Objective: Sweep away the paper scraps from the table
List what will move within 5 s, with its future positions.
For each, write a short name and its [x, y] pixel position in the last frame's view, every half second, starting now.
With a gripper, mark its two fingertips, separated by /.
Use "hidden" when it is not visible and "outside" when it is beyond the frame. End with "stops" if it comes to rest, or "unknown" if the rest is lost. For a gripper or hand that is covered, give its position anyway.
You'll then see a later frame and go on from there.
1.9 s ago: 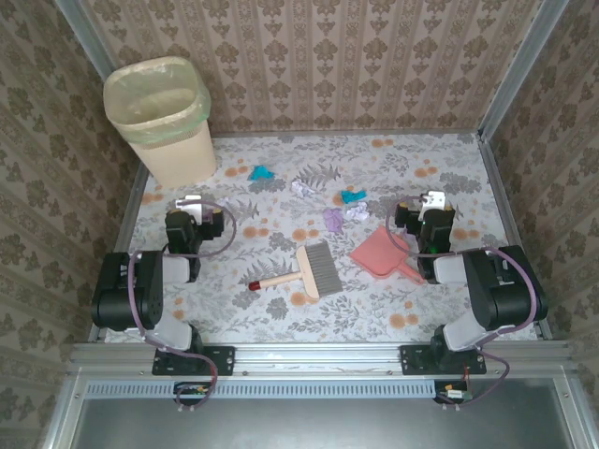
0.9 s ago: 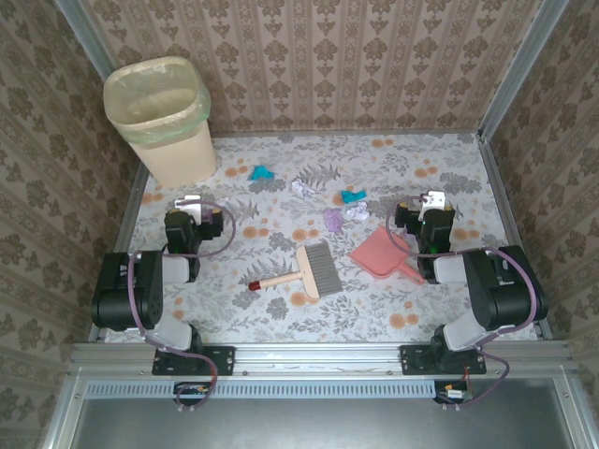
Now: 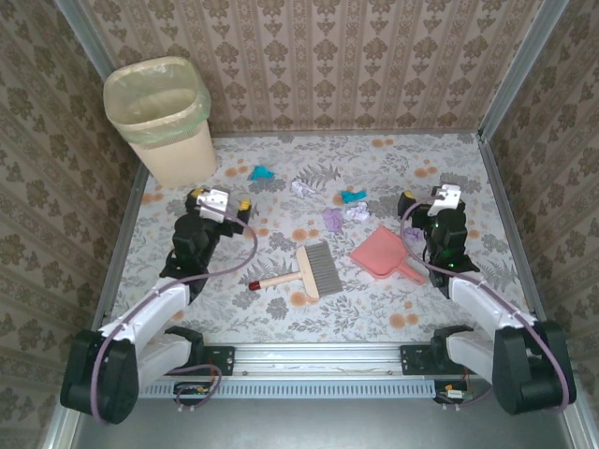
wooden hand brush: [307, 272] [307, 272] [307, 272] [307, 272] [308, 273] [307, 272] [303, 268] [299, 258] [294, 246] [282, 238] [273, 233]
robot's left gripper: [206, 190]/[241, 200] [224, 195]/[254, 196] [262, 227]/[289, 233] [268, 277]/[294, 283] [278, 283]/[301, 294] [280, 285]/[295, 294] [283, 285]/[291, 289] [285, 283]/[290, 285] [286, 271]/[291, 273] [274, 265]/[280, 266] [268, 247]/[273, 244]
robot's right gripper: [409, 192]/[444, 196] [419, 198]/[444, 216] [374, 199]/[401, 210] [342, 209]/[372, 212] [343, 213]/[374, 216] [344, 212]/[375, 215] [346, 211]/[377, 215] [346, 211]/[378, 214] [347, 210]/[378, 214] [344, 212]/[374, 215] [306, 243]/[326, 232]

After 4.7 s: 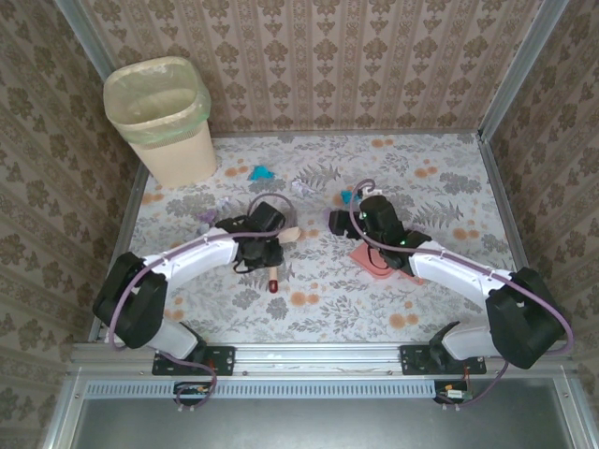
wooden hand brush: [276, 235] [271, 232] [267, 229] [264, 227] [263, 226] [263, 227] [272, 221] [318, 192] [364, 163] [409, 158] [453, 168]
robot's left gripper: [270, 260]/[276, 259] [272, 245]/[276, 243] [275, 258]/[279, 254] [272, 258]/[275, 254] [273, 255]/[276, 251] [273, 254]/[276, 250] [262, 255]/[285, 232] [235, 225]/[263, 208] [252, 231]/[283, 229] [323, 259]/[353, 260] [386, 275]/[406, 269]
robot's right gripper: [334, 216]/[361, 216] [296, 268]/[310, 252] [282, 290]/[292, 268] [279, 278]/[290, 258] [276, 271]/[284, 258] [277, 265]/[282, 258] [280, 265]/[285, 258] [296, 250]/[303, 244] [358, 198]/[367, 197] [429, 183]/[438, 186] [461, 185]/[471, 188]

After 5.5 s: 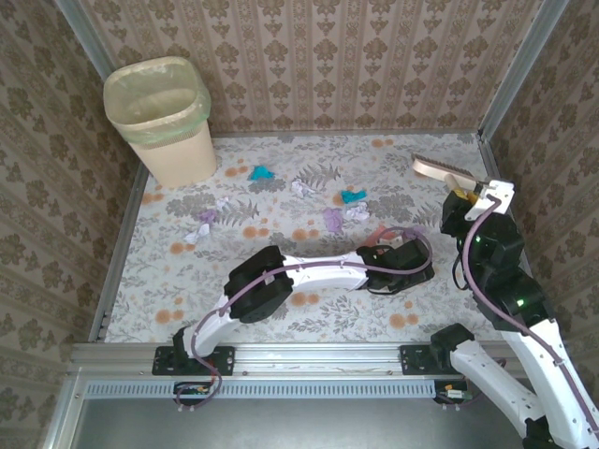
wooden hand brush: [450, 174] [451, 173] [446, 174] [442, 175] [431, 177] [407, 182] [390, 186] [381, 187] [375, 187] stops
pink dustpan: [385, 253] [385, 253] [382, 248] [378, 244] [373, 232] [345, 231] [323, 242] [314, 253] [307, 260] stops
robot's left gripper: [407, 280]/[426, 272] [409, 279]/[429, 269] [403, 276]/[416, 270] [389, 272]/[397, 269] [381, 267]/[389, 264] [339, 262]/[347, 261] [296, 292]/[304, 293] [291, 293]/[300, 294] [284, 289]/[304, 297] [280, 290]/[296, 299] [284, 289]/[296, 295]
robot's right gripper: [457, 190]/[468, 193] [459, 191]/[470, 193] [459, 191]/[470, 193] [454, 192]/[465, 193] [444, 191]/[454, 193] [429, 193]/[438, 193] [412, 193]/[420, 194] [404, 192]/[412, 193] stops

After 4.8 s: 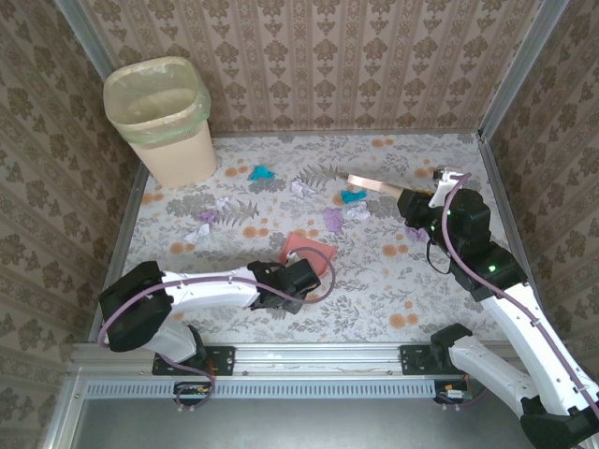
wooden hand brush: [375, 185] [375, 186] [376, 191] [347, 204] [336, 201] [329, 200] [328, 205] [327, 201] [334, 203] [336, 213] [322, 225]
pink dustpan: [305, 259] [306, 257] [303, 253] [311, 256] [310, 254] [310, 249] [310, 246] stops
purple paper scrap: [333, 220] [333, 220] [333, 220] [333, 220] [333, 220] [333, 220] [333, 224] [329, 230] [328, 233] [327, 236] [323, 243]
robot's left gripper: [282, 289]/[296, 297] [287, 289]/[293, 292] [283, 283]/[290, 286] [284, 284]/[290, 288] [284, 278]/[291, 281] [286, 275]/[292, 278] [286, 269]/[292, 273] stops
robot's right gripper: [404, 190]/[412, 191] [404, 190]/[412, 191] [405, 193]/[414, 195] [374, 197]/[382, 199] [356, 190]/[364, 192] [348, 190]/[356, 192] [347, 193]/[355, 195] [340, 197]/[348, 199] [358, 197]/[366, 199] [355, 198]/[364, 199] [334, 207]/[343, 207]

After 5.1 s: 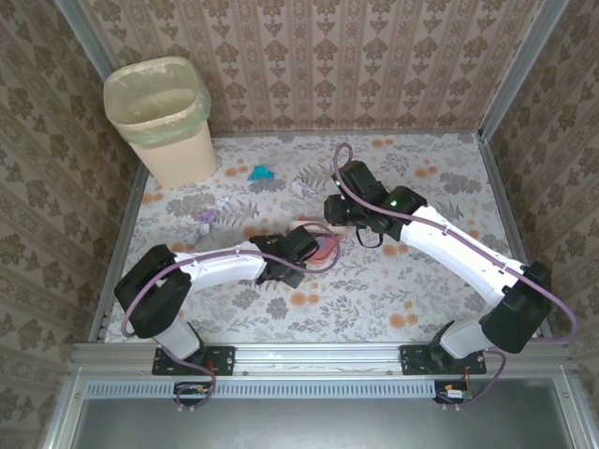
wooden hand brush: [319, 227] [333, 211] [377, 195] [366, 207] [365, 203] [366, 207] [355, 219] [346, 226] [367, 207] [384, 193] [352, 205]
pink dustpan: [314, 245] [314, 246] [318, 247] [323, 245] [324, 244] [325, 245] [326, 245] [326, 245] [326, 242] [314, 214] [250, 157]
purple paper scrap: [322, 244] [320, 250] [324, 252] [328, 250] [331, 250] [332, 250] [332, 250] [333, 253] [331, 249] [322, 222] [257, 159]
white paper scrap: hidden [353, 212] [353, 212] [352, 215] [343, 222] [340, 224] [337, 231] [333, 240] [328, 241] [313, 213] [248, 153]
robot's left gripper: [289, 268]/[294, 272] [290, 271]/[295, 275] [292, 272]/[298, 276] [297, 270]/[302, 274] [298, 270]/[304, 274] [300, 271]/[305, 275] [300, 271]/[305, 275] [301, 270]/[306, 274] [300, 268]/[306, 272] [289, 250]/[296, 253] [230, 200]/[239, 199]
robot's right gripper: [331, 209]/[339, 209] [357, 202]/[366, 203] [391, 191]/[400, 194] [377, 197]/[386, 198] [374, 205]/[383, 205] [394, 197]/[403, 199] [368, 205]/[377, 205] [363, 211]/[371, 210] [389, 202]/[398, 203] [406, 196]/[414, 199] [371, 198]/[379, 199]

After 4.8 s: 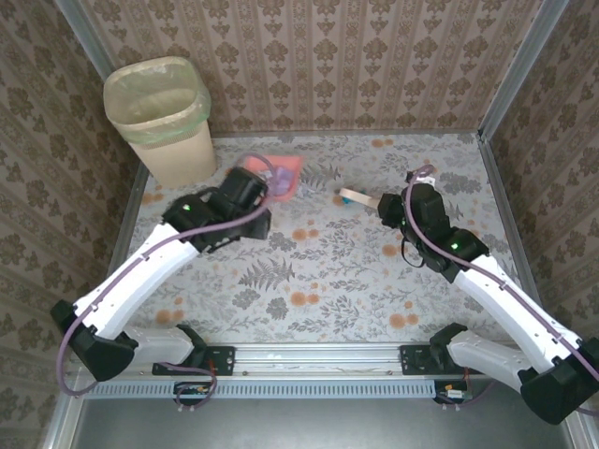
wooden hand brush: [365, 200] [332, 211] [323, 214] [314, 219] [309, 221] [310, 218] [321, 207] [342, 193] [388, 178] [398, 182] [389, 190]
pink dustpan: [271, 181] [219, 123] [200, 91] [175, 68] [179, 72] [161, 60] [169, 56] [199, 78] [280, 172] [308, 237] [326, 247]
purple paper scrap: [280, 181] [223, 124] [203, 88] [166, 66] [171, 73] hidden hidden hidden hidden hidden hidden
white paper scrap: [271, 175] [214, 120] [195, 88] [157, 68] hidden hidden hidden hidden hidden hidden hidden
robot's left gripper: [256, 220]/[264, 221] [214, 167]/[222, 165] [200, 130]/[208, 126] [176, 105]/[180, 99] [188, 102]/[189, 94] [175, 87]/[173, 79] [171, 83]/[169, 75] [217, 114]/[218, 108] [272, 213]/[277, 211] [287, 270]/[294, 272] [300, 263]/[306, 266]
robot's right gripper: [386, 198]/[394, 200] [353, 205]/[361, 205] [344, 207]/[352, 205] [332, 211]/[340, 208] [325, 213]/[333, 210] [327, 210]/[335, 207] [331, 206]/[338, 203] [355, 198]/[363, 196] [411, 190]/[419, 192] [421, 192]/[430, 195] [405, 196]/[413, 199]

